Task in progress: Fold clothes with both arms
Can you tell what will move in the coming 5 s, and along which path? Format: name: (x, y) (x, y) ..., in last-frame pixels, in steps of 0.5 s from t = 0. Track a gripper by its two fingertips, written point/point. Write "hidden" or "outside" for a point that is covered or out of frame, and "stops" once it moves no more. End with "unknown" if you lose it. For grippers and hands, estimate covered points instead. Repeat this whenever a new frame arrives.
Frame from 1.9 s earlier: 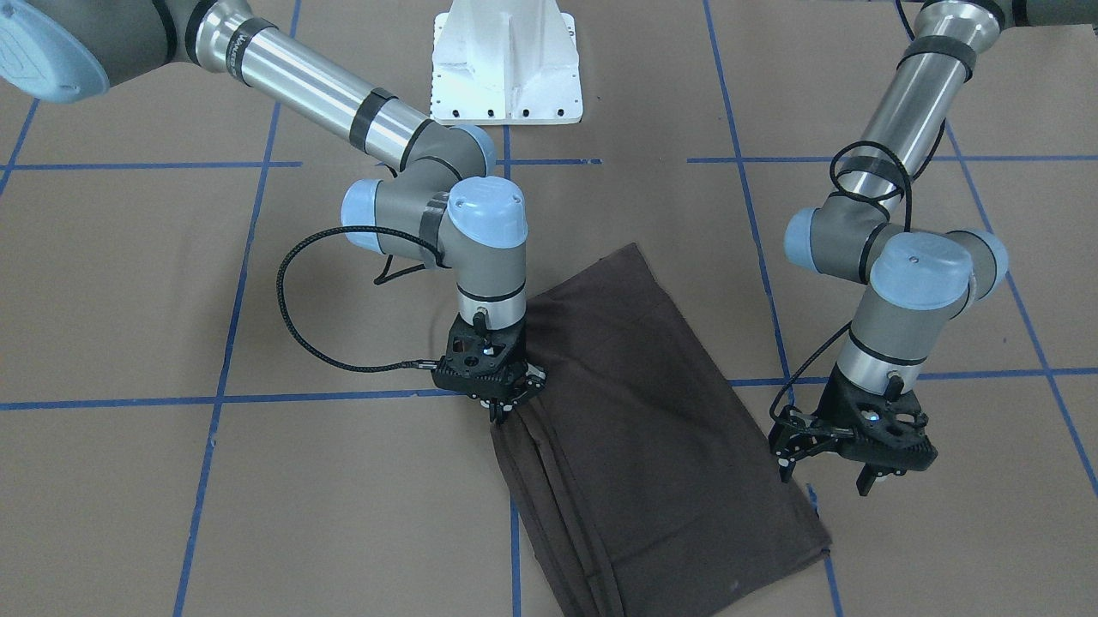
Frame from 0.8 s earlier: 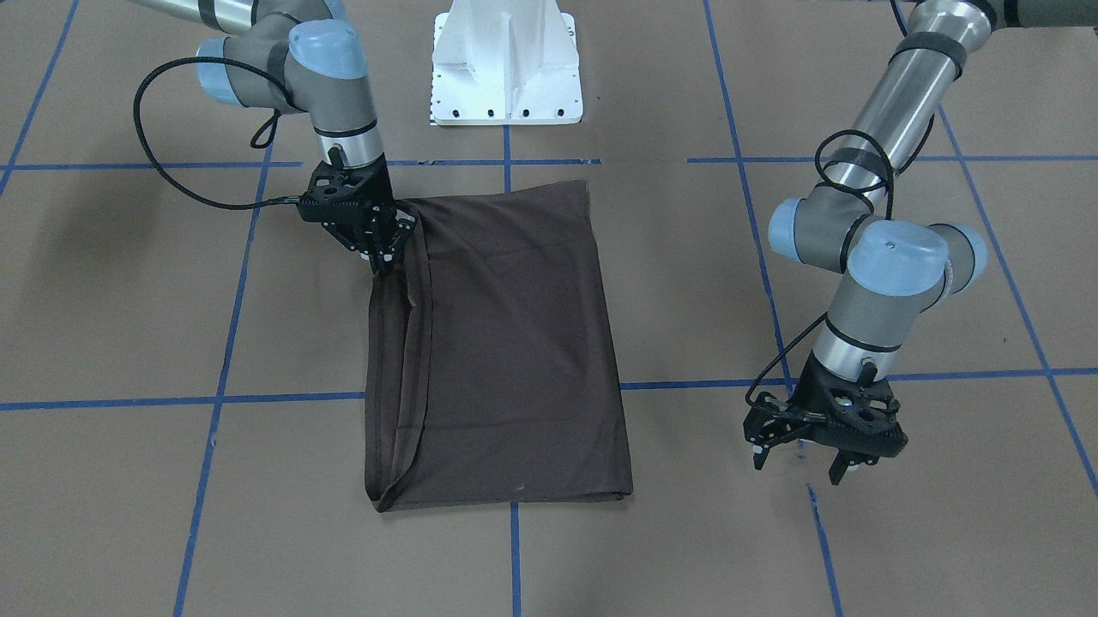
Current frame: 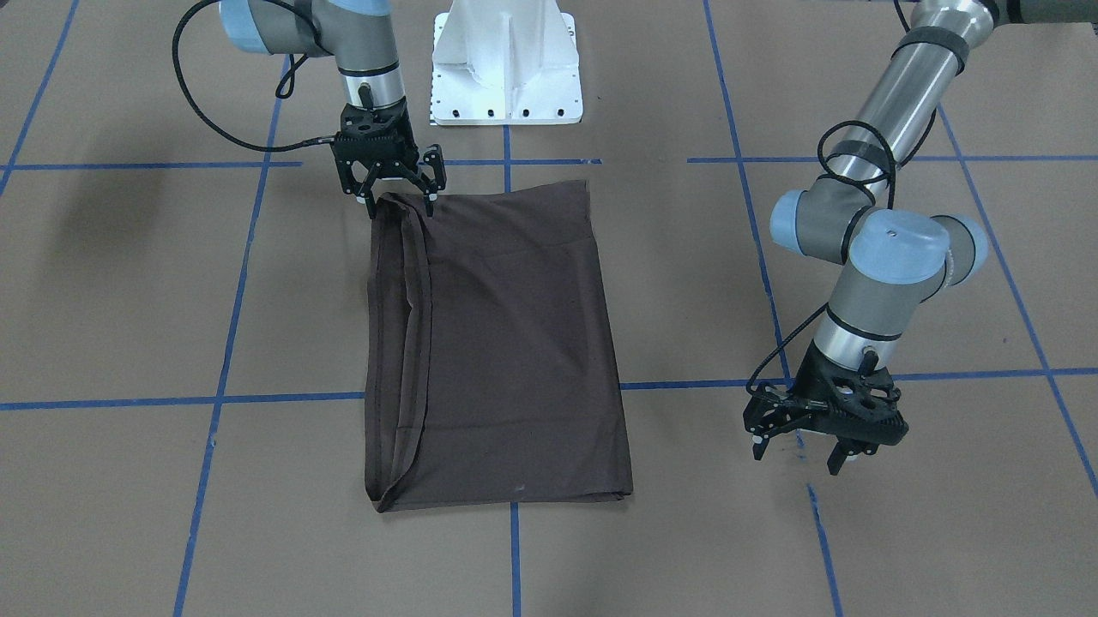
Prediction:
robot's left gripper: (827, 472)/(758, 457) (831, 466)/(762, 452) (831, 465)/(763, 451) (830, 464)/(762, 451) (828, 464)/(760, 450) (827, 463)/(759, 449) (821, 461)/(753, 447) (708, 378)/(651, 366) (594, 251)/(560, 246) (585, 205)/(560, 202) (584, 196)/(560, 194)
robot's right gripper: (429, 219)/(377, 222) (428, 215)/(393, 220) (421, 219)/(399, 223) (410, 222)/(410, 222) (386, 225)/(386, 225) (365, 224)/(365, 224) (392, 217)/(364, 219) (398, 204)/(343, 216) (378, 208)/(325, 220) (373, 211)/(320, 222) (371, 213)/(317, 224)

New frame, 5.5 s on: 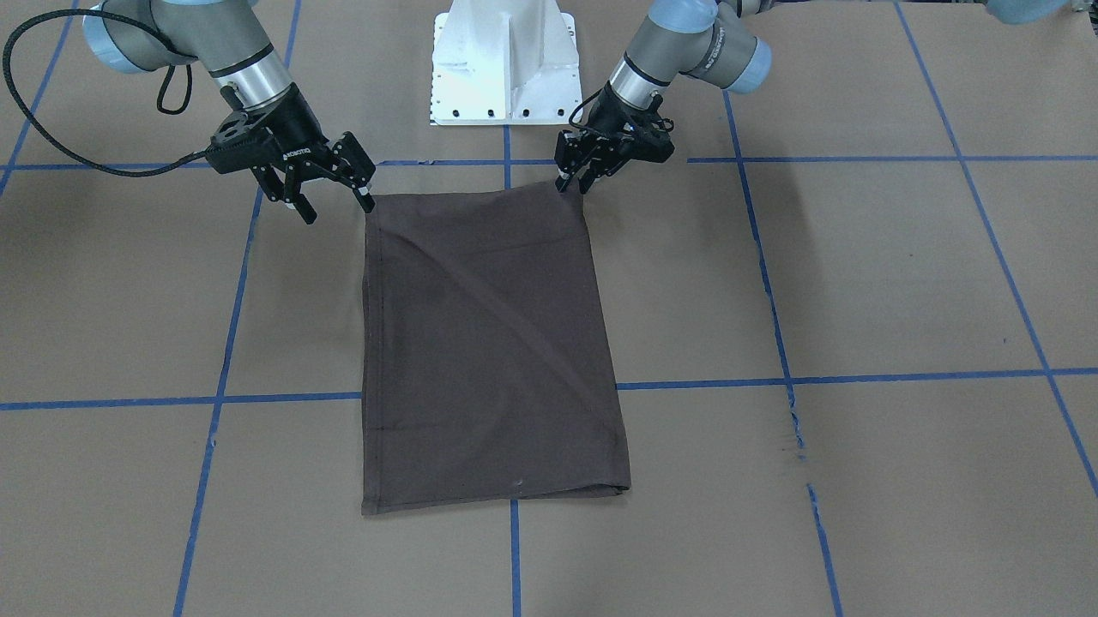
dark brown garment: (491, 350) (491, 350) (491, 350) (491, 350) (491, 350) (491, 350) (491, 350) (491, 350) (494, 340) (505, 315) (513, 290)
robot's left gripper: (580, 193)/(558, 191) (567, 191)/(566, 191) (565, 190)/(565, 190) (565, 189)/(564, 189) (564, 189)/(564, 189) (565, 189)/(564, 189) (565, 189)/(564, 189) (565, 189)/(564, 189) (564, 188)/(563, 188) (565, 172)/(564, 172) (587, 108)/(586, 108)
robot's right gripper: (371, 214)/(317, 224) (370, 216)/(316, 226) (388, 228)/(344, 218) (414, 221)/(374, 204) (424, 220)/(384, 203) (431, 227)/(393, 210) (429, 225)/(394, 210) (419, 226)/(405, 218) (420, 222)/(417, 220) (430, 212)/(428, 211) (435, 161)/(433, 160)

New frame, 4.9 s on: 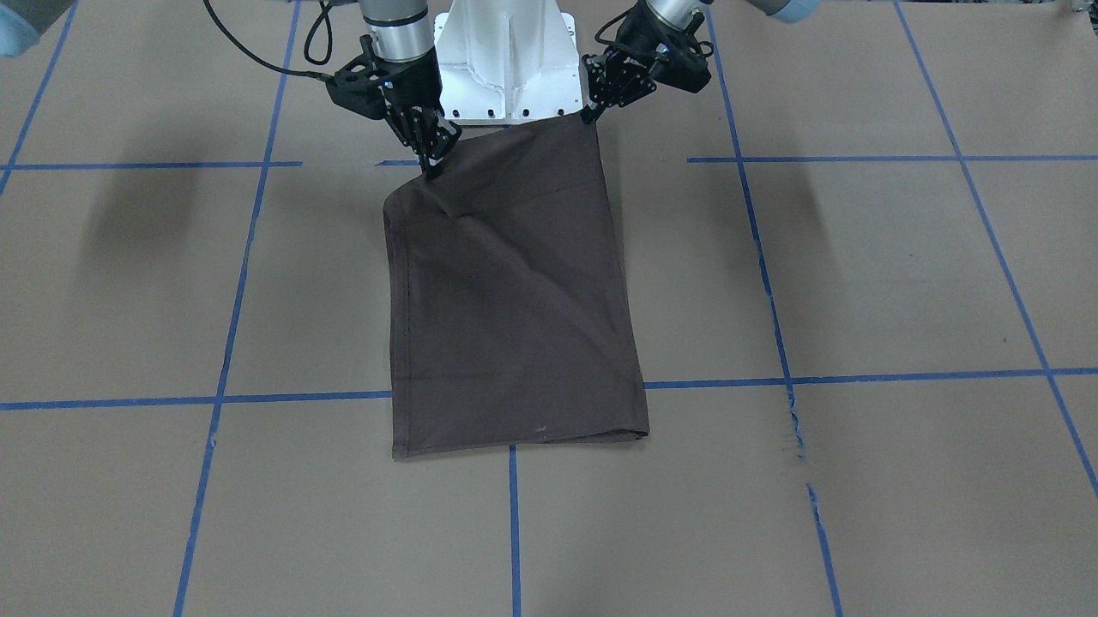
dark brown garment: (513, 295) (513, 272) (513, 250) (513, 237) (514, 250) (515, 263) stops
robot's left gripper: (585, 122)/(584, 122) (594, 51)/(593, 51) (583, 82)/(582, 82) (594, 159)/(593, 159) (608, 225)/(607, 225) (609, 271)/(608, 271) (609, 280)/(608, 280) (615, 289)/(614, 289) (616, 291)/(615, 291) (617, 291)/(616, 291) (627, 290)/(604, 290)
robot's right gripper: (435, 178)/(433, 176) (429, 83)/(427, 82) (432, 116)/(430, 115) (441, 187)/(438, 185) (455, 229)/(453, 228) (459, 251)/(456, 250) (456, 257)/(454, 256) (455, 273)/(452, 272) (454, 284)/(452, 282) (451, 287)/(449, 286) (461, 291)/(442, 283)

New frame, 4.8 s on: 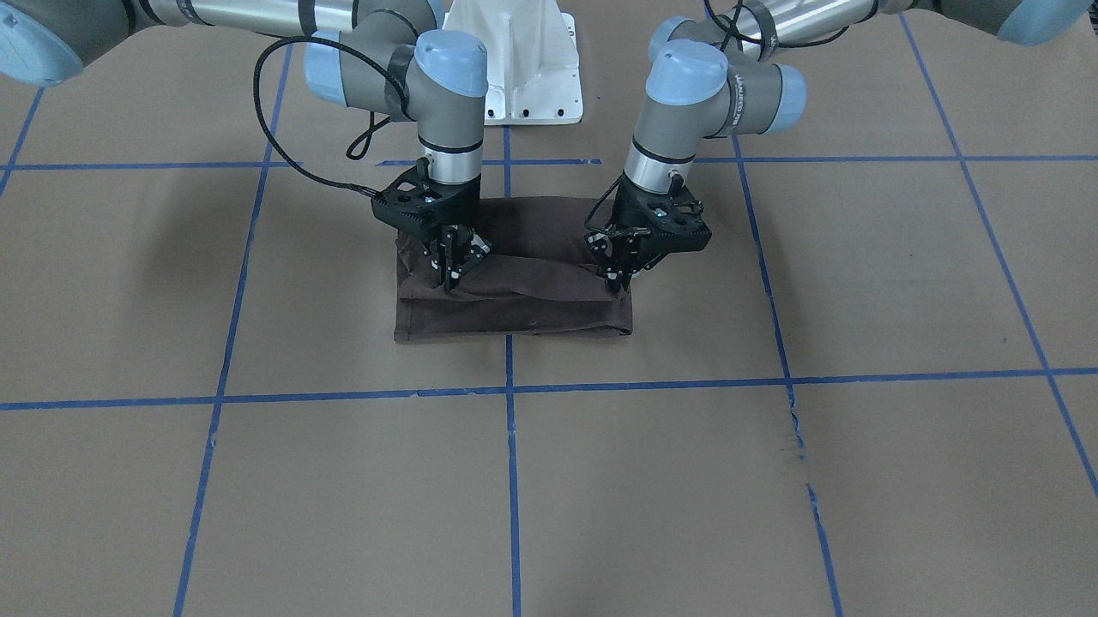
robot's left gripper: (618, 291)/(614, 291) (644, 289)/(597, 287) (652, 288)/(594, 284) (652, 287)/(594, 283) (652, 286)/(594, 283) (647, 292)/(590, 289) (645, 309)/(588, 309) (662, 341)/(605, 344) (704, 375)/(643, 377) (693, 360)/(631, 357) (726, 304)/(662, 295)
robot's right gripper: (452, 290)/(446, 287) (483, 282)/(444, 267) (508, 260)/(453, 246) (491, 289)/(435, 276) (431, 375)/(372, 356) (406, 424)/(342, 405) (412, 405)/(346, 390) (407, 403)/(341, 388) (405, 403)/(340, 388) (401, 388)/(336, 375) (306, 328)/(236, 325)

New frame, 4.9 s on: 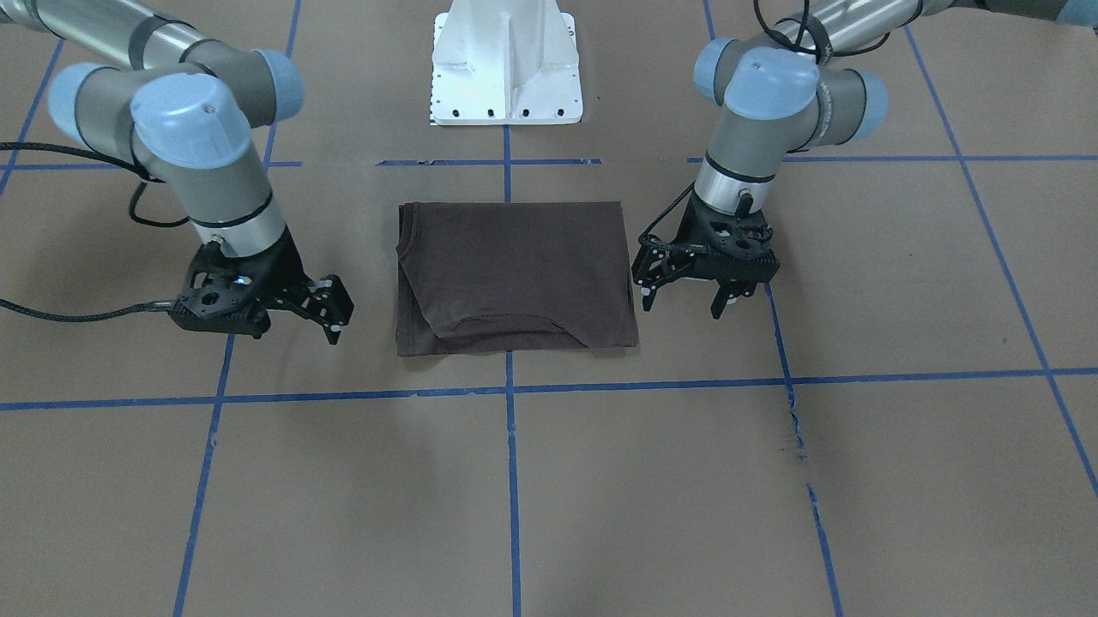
robot's left gripper: (712, 317)/(649, 309) (822, 266)/(756, 250) (1015, 223)/(944, 205) outside/(1037, 205) outside/(1062, 183) outside/(1083, 157) outside/(1092, 154) stops
robot's right gripper: (335, 342)/(265, 337) (130, 284)/(51, 287) outside outside outside outside outside stops

